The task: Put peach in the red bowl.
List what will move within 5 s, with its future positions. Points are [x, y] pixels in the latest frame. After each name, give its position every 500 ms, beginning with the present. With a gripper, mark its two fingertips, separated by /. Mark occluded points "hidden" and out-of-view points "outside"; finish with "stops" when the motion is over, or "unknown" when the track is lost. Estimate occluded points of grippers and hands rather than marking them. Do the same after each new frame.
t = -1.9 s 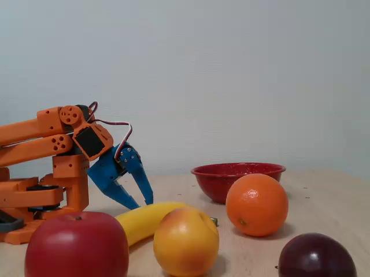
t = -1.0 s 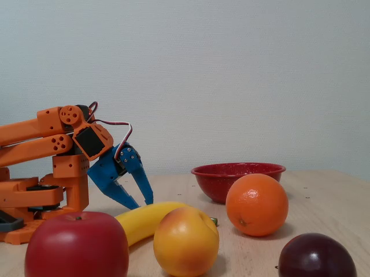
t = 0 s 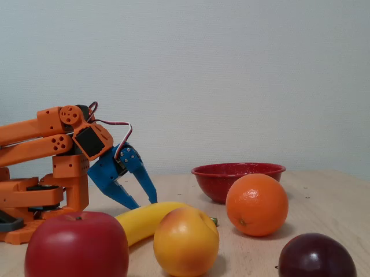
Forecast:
gripper: [144, 228]/[149, 226] [144, 228]/[144, 228] [147, 221]/[147, 221] [143, 185]/[143, 185] [143, 157]/[143, 157] [142, 152]/[142, 152] [141, 153]/[141, 153] [137, 177]/[156, 175] [125, 197]/[192, 196] [132, 219]/[212, 216] [129, 227]/[211, 223]

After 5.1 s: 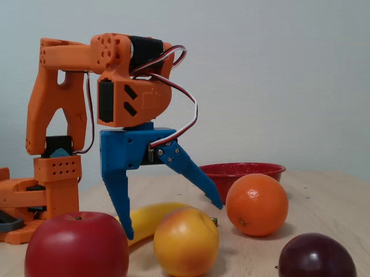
yellow-red peach: [186, 242] [186, 242] [184, 242] [184, 242] [183, 242] [179, 243] [177, 244] [177, 243] [179, 241] [184, 224] [188, 180]
gripper: [131, 230]/[213, 225] [132, 243]/[214, 237] [134, 256]/[216, 250] [138, 261]/[220, 252] [140, 264]/[221, 256] [140, 267]/[215, 259] [142, 269]/[209, 262] [142, 270]/[206, 261] [142, 269]/[206, 260] [153, 251]/[217, 246] [161, 211]/[225, 204]

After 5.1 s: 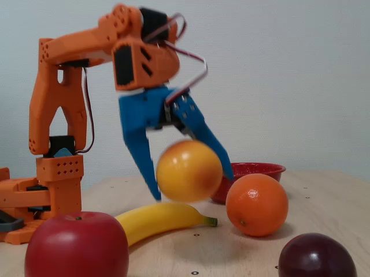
yellow-red peach: [189, 171] [199, 129] [229, 103] [237, 95] [228, 95] [224, 133] [228, 157] [237, 165] [246, 171] [254, 177] [251, 179]
gripper: [161, 197]/[225, 188] [173, 163]/[233, 148] [219, 132]/[261, 112] [237, 103]/[260, 79] [226, 115]/[244, 91] [218, 151]/[238, 131] [220, 180]/[240, 163] [224, 184]/[241, 167] [224, 183]/[241, 165] [225, 182]/[242, 163] [239, 164]/[246, 153]

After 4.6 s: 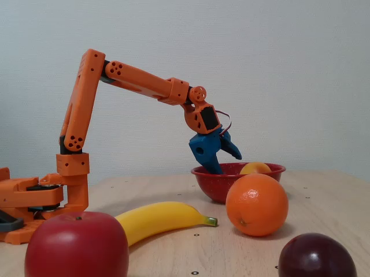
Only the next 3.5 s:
yellow-red peach: [256, 178] [250, 179] [244, 179] [248, 179] [247, 179] [250, 179] stops
gripper: [225, 182]/[242, 163] [238, 159]/[241, 155] [240, 139]/[240, 139] [200, 135]/[200, 135] [162, 157]/[162, 157] [156, 210]/[156, 210] [156, 224]/[156, 224] [156, 224]/[156, 224]

